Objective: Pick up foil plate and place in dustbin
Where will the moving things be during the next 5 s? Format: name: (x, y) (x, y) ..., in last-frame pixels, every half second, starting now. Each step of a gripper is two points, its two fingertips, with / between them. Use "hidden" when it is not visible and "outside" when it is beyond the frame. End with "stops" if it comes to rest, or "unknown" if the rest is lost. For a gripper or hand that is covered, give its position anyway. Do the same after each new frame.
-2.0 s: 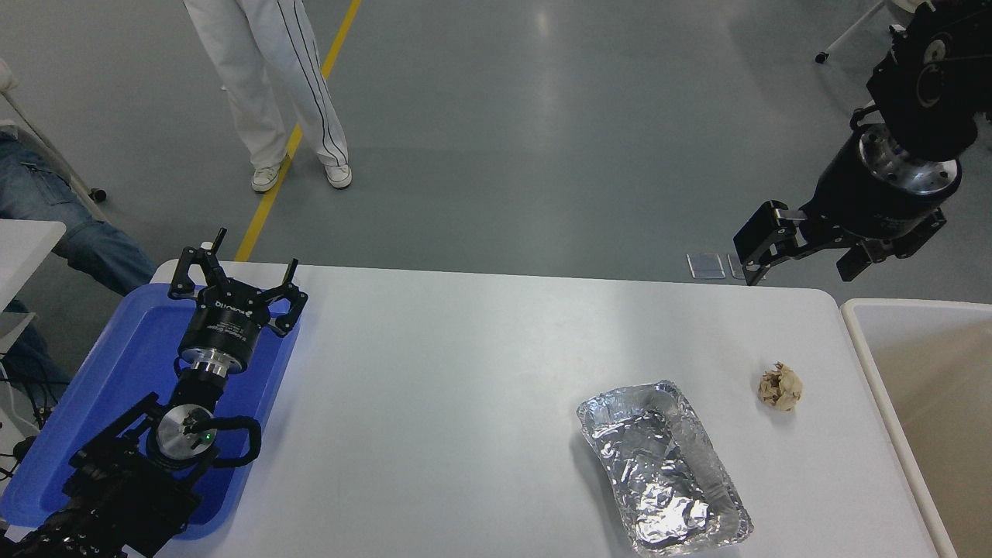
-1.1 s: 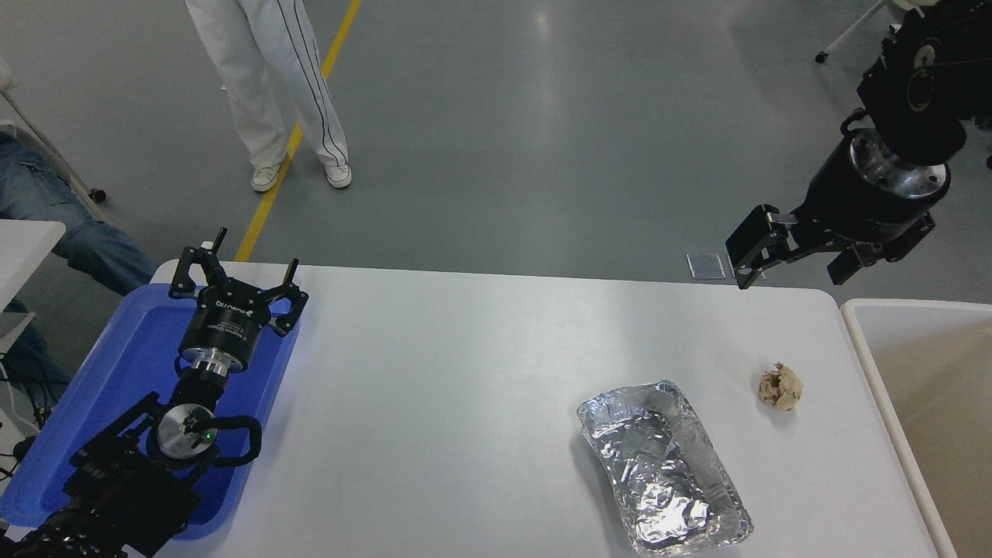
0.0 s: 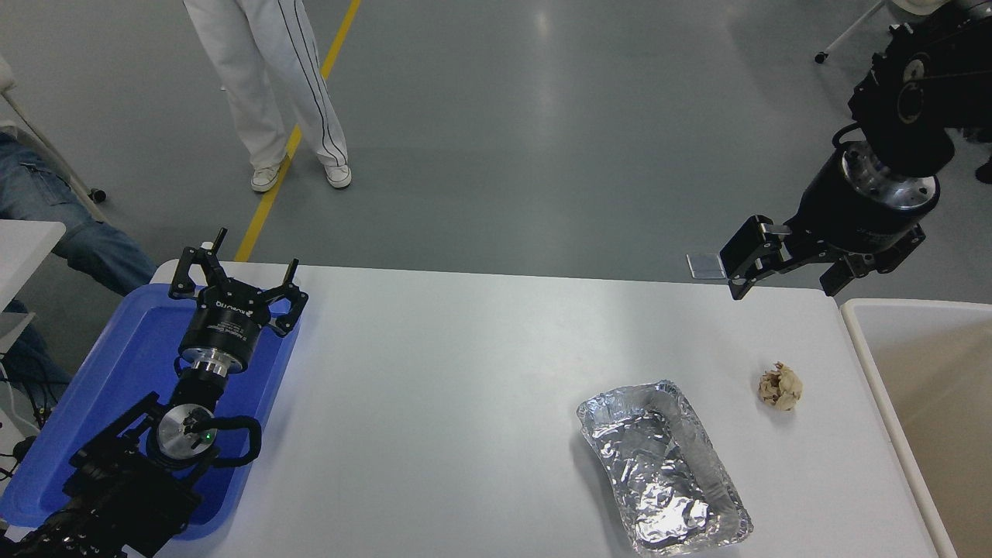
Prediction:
foil tray: (662, 468) (662, 468) (662, 468) (662, 468) (662, 468) (662, 468) (662, 468) (662, 468) (664, 465) (675, 454) (701, 418)
robot's right gripper: (743, 287)/(828, 284) (743, 299)/(828, 298) (744, 366)/(826, 366) (714, 392)/(786, 386) (708, 424)/(775, 419) (701, 447)/(765, 442) (691, 454)/(751, 450) (690, 459)/(730, 457) (714, 475)/(714, 475) (725, 475)/(725, 475) (763, 432)/(763, 432)

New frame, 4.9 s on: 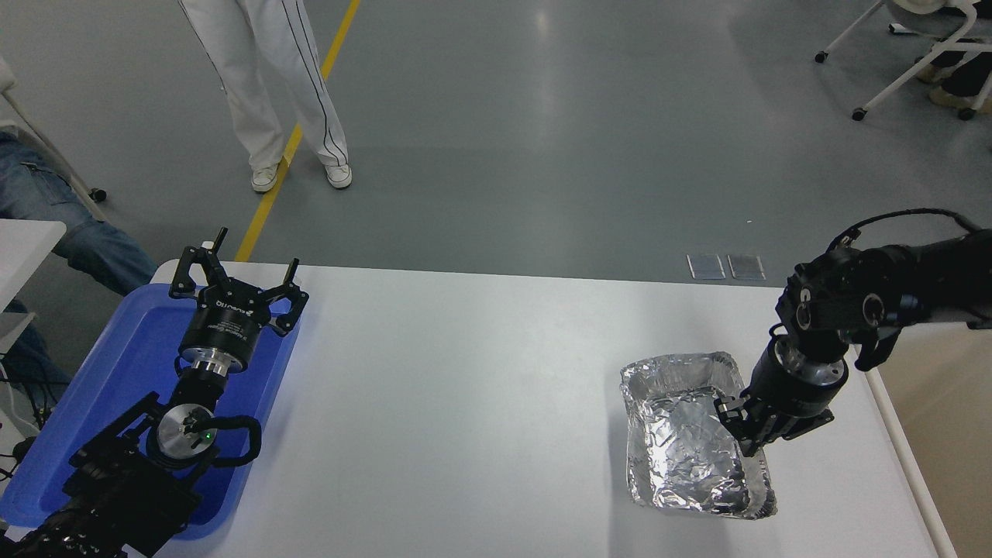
foil tray: (694, 437) (727, 342) (754, 247) (764, 224) (805, 221) (938, 235) (990, 293) (990, 356) (990, 371) (990, 373) (990, 401)
robot's right gripper: (755, 447)/(755, 447) (788, 351)/(788, 351) (821, 258)/(821, 258) (832, 235)/(832, 235) (871, 236)/(871, 236) outside outside outside outside outside outside

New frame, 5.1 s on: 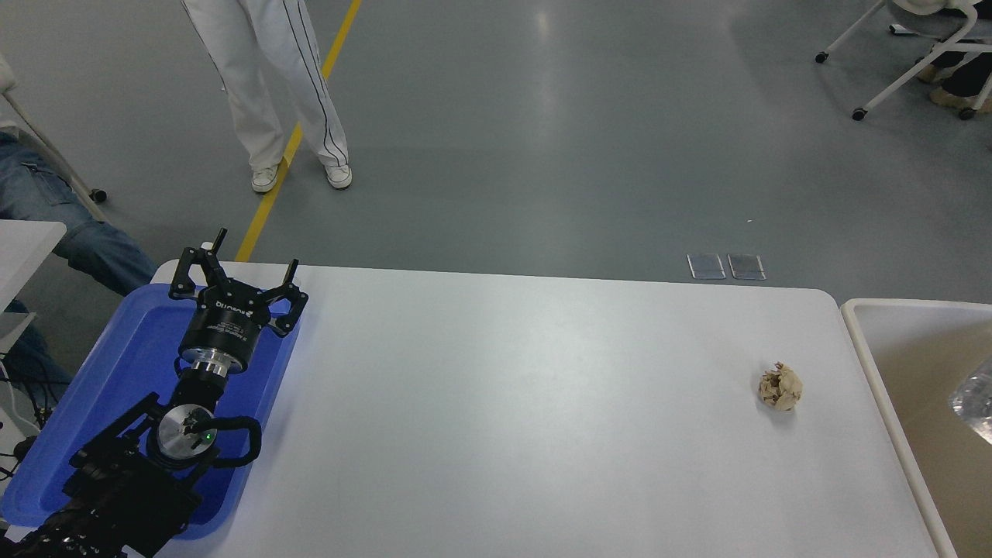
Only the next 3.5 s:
robot's right gripper: outside outside outside outside (916, 419)/outside (850, 364)/(939, 371) (762, 285)/(843, 284) (743, 222)/(828, 211)

